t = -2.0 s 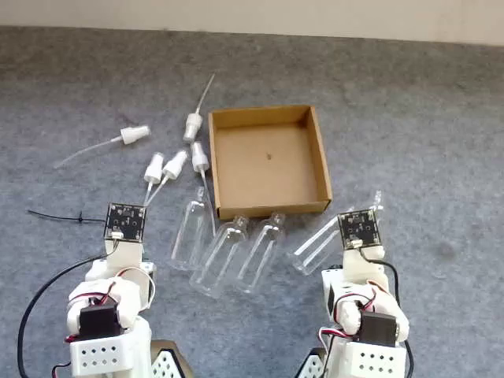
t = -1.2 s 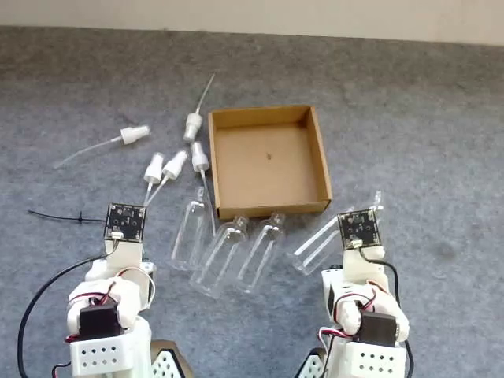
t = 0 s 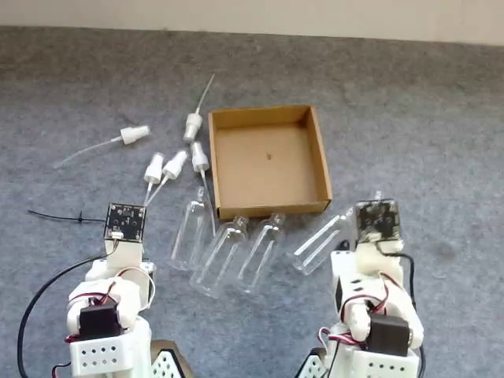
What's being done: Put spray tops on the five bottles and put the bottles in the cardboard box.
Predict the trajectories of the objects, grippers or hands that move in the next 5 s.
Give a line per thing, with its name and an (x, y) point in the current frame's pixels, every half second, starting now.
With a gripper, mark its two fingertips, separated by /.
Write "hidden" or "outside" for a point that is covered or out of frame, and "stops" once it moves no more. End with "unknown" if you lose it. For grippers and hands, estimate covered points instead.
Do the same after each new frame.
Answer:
clear plastic bottle: (373, 232) hidden hidden hidden hidden hidden (439, 244) hidden hidden hidden hidden
clear plastic bottle: (322, 243) (323, 243) (327, 241) (349, 235) (391, 241) hidden (327, 252) (314, 256) stops
right gripper: (345, 241)/(370, 240) (332, 231)/(360, 234) (324, 223)/(354, 230) (342, 226)/(372, 230) (383, 235)/(411, 235) (376, 237)/(401, 235) (312, 246)/(342, 239) (323, 240)/(354, 232) (362, 226)/(397, 220) (408, 221)/(441, 222) (413, 224)/(450, 224)

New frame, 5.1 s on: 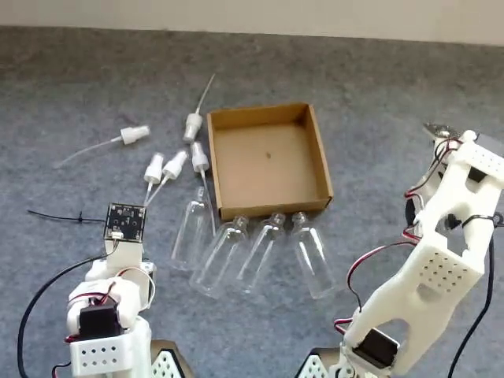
clear plastic bottle: hidden hidden (445, 191) hidden hidden hidden hidden hidden hidden (249, 221) (252, 235)
white spray top with tube: (150, 187) (150, 187) (150, 187) (150, 187) (150, 187) (150, 187) (136, 173) (113, 148) (106, 137) (155, 132) (227, 124)
left gripper: (124, 250)/(132, 251) (124, 250)/(132, 251) (106, 236)/(117, 241) (102, 196)/(125, 206) (104, 151)/(141, 167) (126, 152)/(155, 163) (123, 139)/(146, 145) (99, 107)/(122, 112) (94, 88)/(119, 94) (149, 74)/(179, 85) (229, 64)/(259, 77)
right gripper: (412, 225)/(450, 224) (418, 213)/(450, 216) (401, 182)/(447, 181) (378, 191)/(422, 183) (354, 212)/(392, 196) (343, 216)/(376, 197) (323, 206)/(355, 187) (296, 189)/(327, 172) (255, 188)/(288, 170) (224, 211)/(258, 191) (230, 224)/(263, 201)

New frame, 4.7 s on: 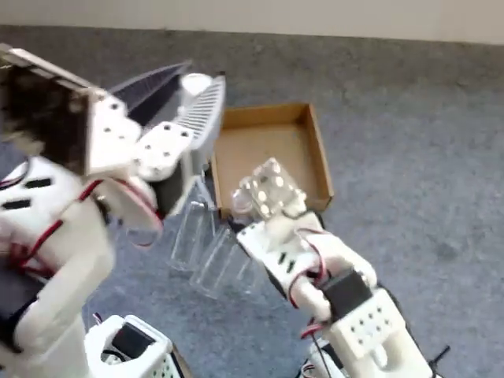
clear plastic bottle: (250, 231) (253, 237) (254, 239) (254, 239) (254, 239) (254, 239) (257, 235) (261, 228) (264, 221) stops
white spray top with tube: (195, 122) (248, 125) (249, 126) (248, 126) (261, 130) (261, 126) (264, 150) (253, 166) (246, 179) (250, 178) (250, 179)
left gripper: (191, 62)/(222, 74) (254, 65)/(284, 79) (255, 68)/(280, 79) (254, 68)/(278, 79) (268, 73)/(292, 85) (268, 68)/(294, 79) (272, 103)/(294, 115) (250, 127)/(274, 139) (228, 141)/(258, 153) (215, 118)/(254, 133) (214, 112)/(250, 127)
right gripper: (229, 220)/(261, 198) (230, 228)/(264, 202) (231, 229)/(265, 203) (231, 229)/(265, 203) (231, 229)/(265, 203) (231, 229)/(265, 203) (232, 218)/(263, 197) (233, 218)/(264, 189) (234, 214)/(265, 182) (234, 202)/(267, 182) (234, 202)/(267, 183)

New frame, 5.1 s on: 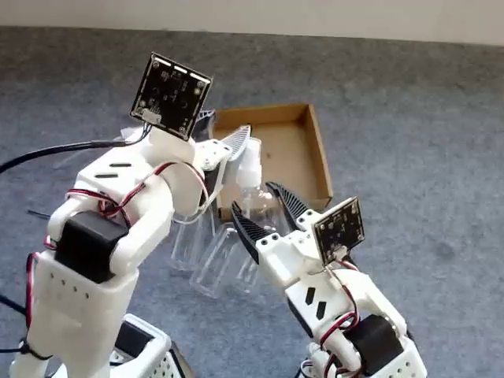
clear plastic bottle: (266, 220) (267, 220) (277, 207) (278, 162) (236, 130) (205, 144) (226, 124) (232, 113) stops
white spray top with tube: (250, 179) (251, 178) (261, 166) (265, 122) (226, 90) (202, 106) (230, 94) (235, 85) stops
left gripper: (214, 111)/(250, 125) (207, 125)/(243, 139) (182, 143)/(210, 151) (165, 169)/(182, 169) (190, 187)/(209, 189) (205, 184)/(227, 186) (197, 179)/(232, 183) (128, 176)/(172, 174) stops
right gripper: (234, 202)/(267, 183) (235, 201)/(268, 181) (245, 187)/(280, 167) (247, 140)/(285, 127) (209, 112)/(245, 102) (185, 130)/(222, 118) (206, 123)/(244, 106) (214, 94)/(248, 89) stops

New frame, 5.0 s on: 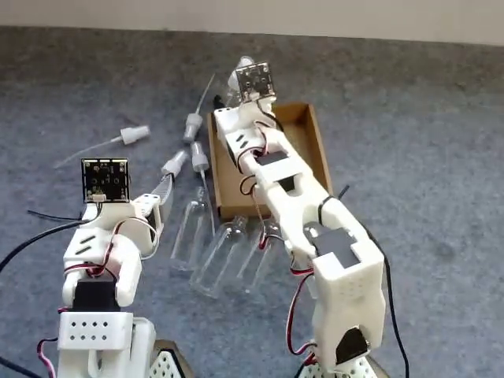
clear plastic bottle: (235, 112) (239, 119) hidden hidden (241, 122) stops
clear plastic bottle: (313, 257) (313, 257) (313, 257) (313, 257) (313, 257) (313, 257) (313, 257) (333, 249) (367, 235) (396, 222) hidden
white spray top with tube: (239, 84) (243, 93) (243, 94) hidden hidden hidden (243, 94) stops
right gripper: (217, 97)/(250, 92) (220, 108)/(255, 103) (220, 106)/(255, 101) (219, 89)/(254, 84) (222, 76)/(257, 71) (251, 150)/(284, 142) (280, 224)/(312, 214) (311, 249)/(344, 239) (344, 240)/(379, 232) (373, 228)/(409, 222) (390, 223)/(422, 220)

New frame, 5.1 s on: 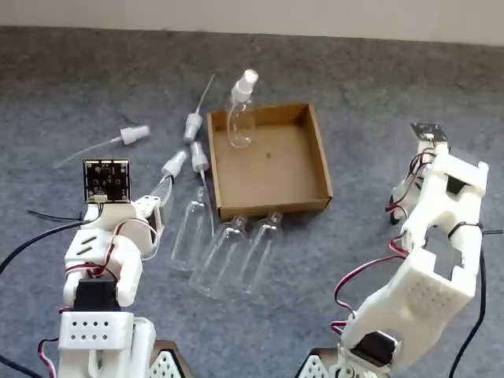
right gripper: (394, 223)/(425, 220) (394, 202)/(425, 200) (403, 184)/(434, 185) (415, 165)/(446, 168) (417, 198)/(448, 203) (415, 271)/(442, 282) (420, 309)/(446, 323) (407, 323)/(433, 338) (397, 316)/(426, 324) (376, 235)/(410, 235) (375, 197)/(409, 197)

